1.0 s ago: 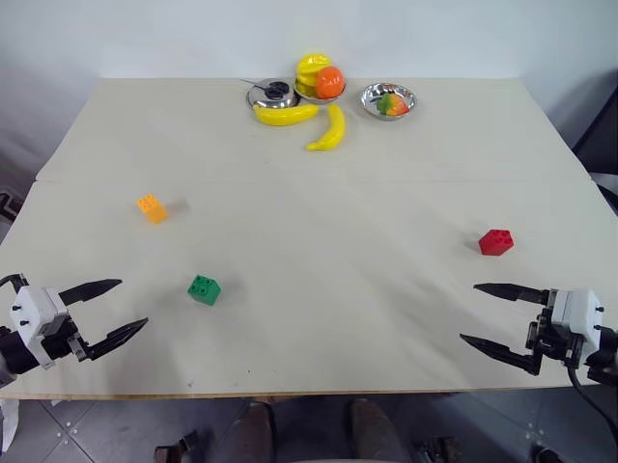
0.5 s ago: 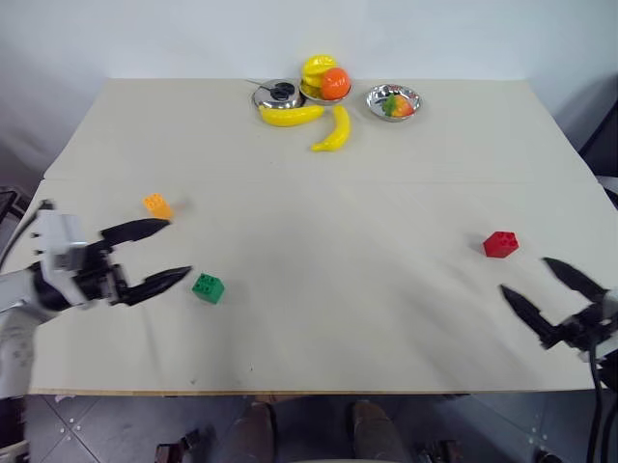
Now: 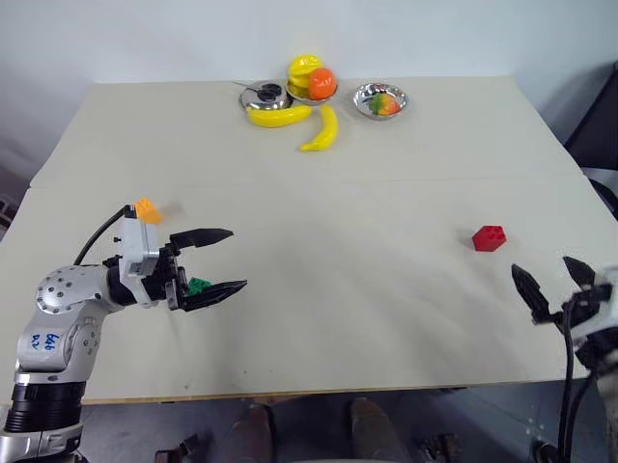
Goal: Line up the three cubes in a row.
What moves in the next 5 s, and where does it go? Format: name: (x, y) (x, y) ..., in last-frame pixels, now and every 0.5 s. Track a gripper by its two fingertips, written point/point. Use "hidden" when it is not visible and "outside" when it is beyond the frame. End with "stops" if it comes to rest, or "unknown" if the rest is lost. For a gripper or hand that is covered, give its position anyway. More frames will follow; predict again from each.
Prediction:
red cube block: (489, 238) (496, 242) (494, 241) (429, 249) (391, 255) (383, 261) (385, 262) (389, 263) (391, 264) (394, 264) (401, 266)
green cube block: (200, 292) (205, 290) (203, 291) (196, 294) (194, 295) (192, 296) (195, 296) (199, 293) (202, 292) (207, 289) (260, 271)
orange cube block: (147, 211) (154, 209) (151, 210) (143, 213) (140, 214) (137, 215) (140, 214) (146, 212) (149, 210) (154, 208) (165, 205)
left gripper: (234, 232)/(247, 282) (238, 233)/(253, 281) (235, 232)/(252, 282) (224, 237)/(240, 283) (218, 240)/(234, 285) (213, 238)/(229, 283) (103, 271)/(137, 293) (108, 295)/(144, 314) (184, 285)/(214, 313) (197, 286)/(221, 300) (253, 263)/(262, 284)
right gripper: (564, 257)/(512, 264) (521, 228)/(481, 231) (498, 233)/(484, 237) (431, 234)/(425, 255) (390, 241)/(390, 264) (374, 248)/(381, 279) (416, 251)/(423, 299) (423, 256)/(430, 309) (422, 246)/(428, 299) (417, 258)/(424, 313) (454, 266)/(454, 320)

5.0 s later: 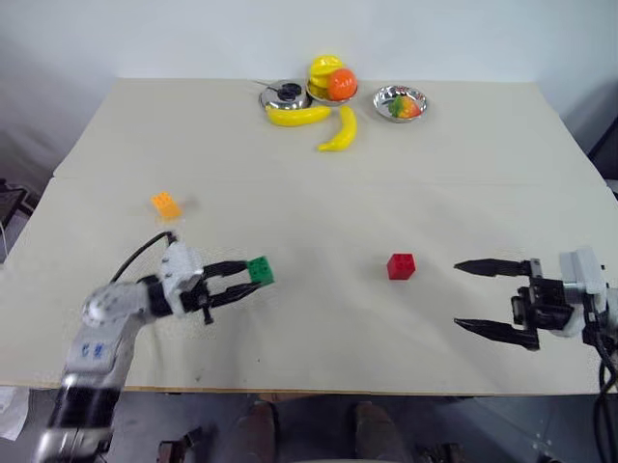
green cube block: (260, 271) (333, 267) (333, 266) (331, 264) (332, 264) (330, 263) (324, 265) (325, 264) (330, 265) stops
orange cube block: (165, 205) (159, 206) (159, 207) (156, 207) (159, 206) (157, 206) (149, 210) (155, 211) (208, 224) (270, 264) (280, 262)
left gripper: (253, 263)/(262, 284) (330, 256)/(331, 276) (321, 244)/(322, 270) (264, 227)/(273, 262) (116, 247)/(157, 265) (95, 226)/(138, 232) (141, 203)/(177, 212) (148, 210)/(169, 216) (202, 221)/(215, 235) (268, 255)/(271, 276) (277, 253)/(280, 274)
right gripper: (454, 266)/(454, 320) (468, 274)/(463, 328) (466, 275)/(461, 330) (458, 264)/(452, 318) (428, 239)/(418, 289) (415, 248)/(408, 298) (412, 245)/(402, 295) (416, 244)/(405, 293) (430, 250)/(419, 301) (461, 275)/(455, 329) (456, 277)/(447, 331)

